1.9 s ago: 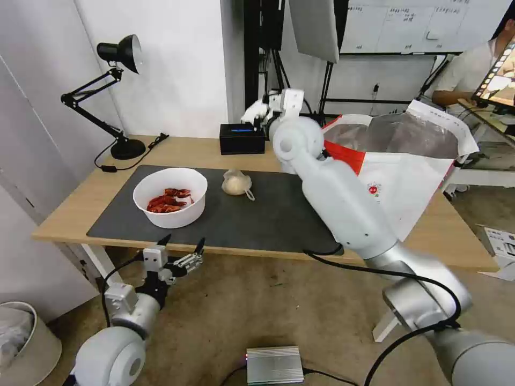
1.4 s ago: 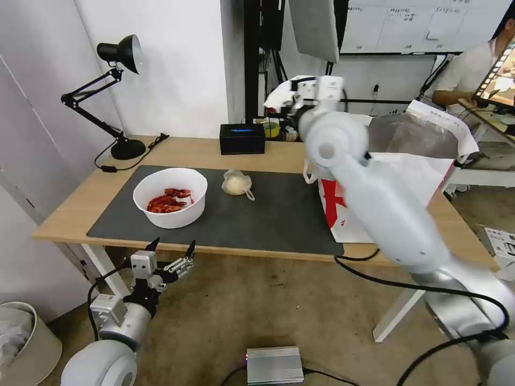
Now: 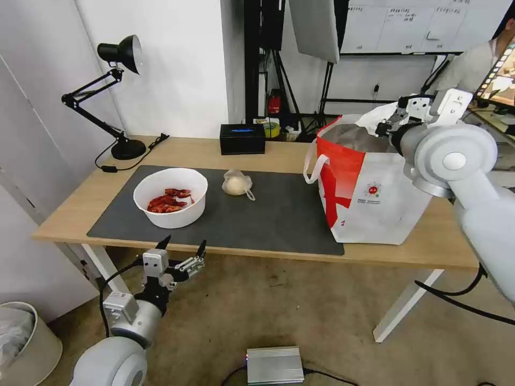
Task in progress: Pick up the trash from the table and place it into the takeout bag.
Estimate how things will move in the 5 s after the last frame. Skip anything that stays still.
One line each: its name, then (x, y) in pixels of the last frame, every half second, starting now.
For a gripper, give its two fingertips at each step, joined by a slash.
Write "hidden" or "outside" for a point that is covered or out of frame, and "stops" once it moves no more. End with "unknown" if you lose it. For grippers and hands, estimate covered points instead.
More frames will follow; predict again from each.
robot's right gripper: (381, 125)/(381, 125) (389, 132)/(381, 129) (404, 136)/(374, 128) (405, 136)/(367, 125) (386, 103)/(348, 94) (352, 159)/(316, 163) (349, 224)/(313, 231) (352, 247)/(316, 252) (355, 245)/(319, 249) (346, 234)/(312, 238) (322, 199)/(291, 204)

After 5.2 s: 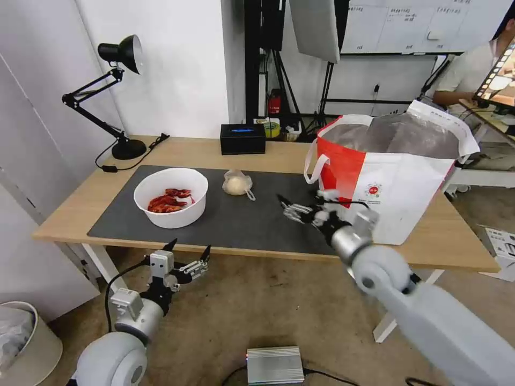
bun in small plastic bag: (237, 184) (237, 184) (237, 184) (237, 184) (237, 184) (236, 184) (236, 183) (240, 180) (244, 177) (259, 177) (294, 169)
robot's right gripper: (304, 190)/(276, 195) (276, 165)/(249, 169) (263, 164)/(237, 167) (252, 170)/(227, 175) (248, 175)/(224, 180) (250, 180)/(226, 185) (246, 181)/(225, 186) (240, 184)/(233, 186) (242, 183)/(240, 183) (258, 172)/(257, 172) (285, 177)/(283, 177)

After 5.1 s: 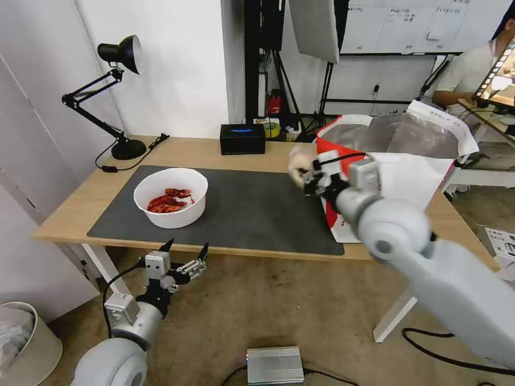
bun in small plastic bag: (304, 166) (347, 123) (388, 115) (393, 123) (398, 132) hidden hidden hidden hidden hidden hidden
robot's left gripper: (172, 241)/(208, 245) (173, 241)/(209, 245) (176, 239)/(212, 243) (176, 239)/(212, 243) (177, 238)/(213, 242) (180, 237)/(216, 241) (180, 236)/(216, 240) (180, 235)/(216, 240) (176, 235)/(212, 239) (162, 235)/(199, 238) (155, 242)/(193, 243)
robot's right gripper: (302, 167)/(301, 167) (347, 123)/(345, 123) (385, 117)/(383, 117) (393, 133)/(391, 133) (400, 138)/(398, 137) (402, 143)/(387, 141) (416, 141)/(379, 138) (418, 139)/(377, 135) (395, 88)/(354, 91) (346, 148)/(311, 159) (354, 219)/(317, 226)

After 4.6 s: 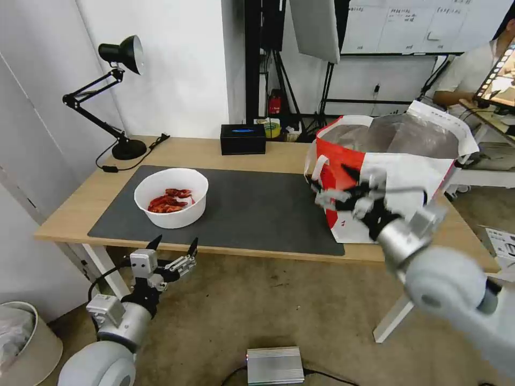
robot's left gripper: (159, 238)/(197, 240) (155, 242)/(193, 244) (155, 244)/(192, 245) (156, 244)/(193, 246) (140, 229)/(178, 229) (117, 207)/(151, 199) (120, 196)/(152, 188) (115, 196)/(147, 189) (120, 198)/(150, 190) (128, 198)/(147, 194) (138, 198)/(140, 198)
robot's right gripper: (342, 168)/(307, 179) (357, 226)/(320, 232) (358, 240)/(321, 246) stops

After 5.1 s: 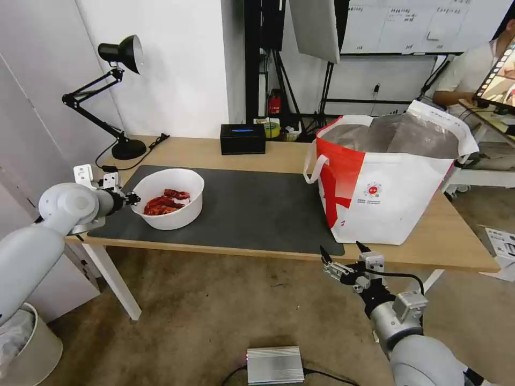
white bowl with crayfish shells: (167, 199) (175, 201) (193, 170) (212, 154) (240, 147) (278, 128) (309, 112) (337, 109) (364, 106) (377, 105) (378, 109)
robot's left gripper: (139, 199)/(139, 199) (145, 191)/(145, 191) (161, 156)/(161, 156) (176, 140)/(177, 140) (208, 135)/(208, 135) (239, 111)/(239, 111) (275, 95)/(275, 95) (295, 90)/(295, 90) (313, 94)/(313, 94) (337, 89)/(337, 89) (332, 96)/(333, 96)

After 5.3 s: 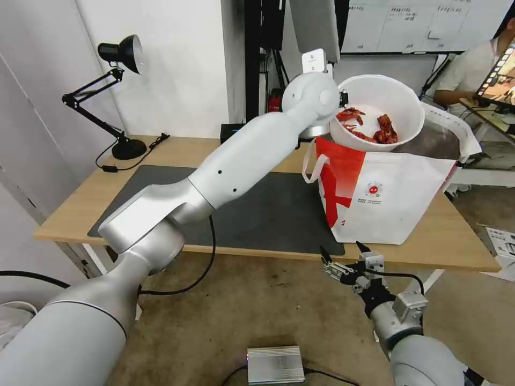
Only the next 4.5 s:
white bowl with crayfish shells: (377, 115) (385, 130) hidden hidden hidden hidden hidden hidden hidden hidden
robot's left gripper: (336, 103)/(336, 102) (344, 115)/(345, 115) (339, 119)/(350, 118) (333, 114)/(369, 110) (273, 116)/(310, 112) (204, 150)/(237, 144) (159, 182)/(191, 179) (144, 204)/(179, 203) (140, 217)/(174, 215) (140, 217)/(174, 215)

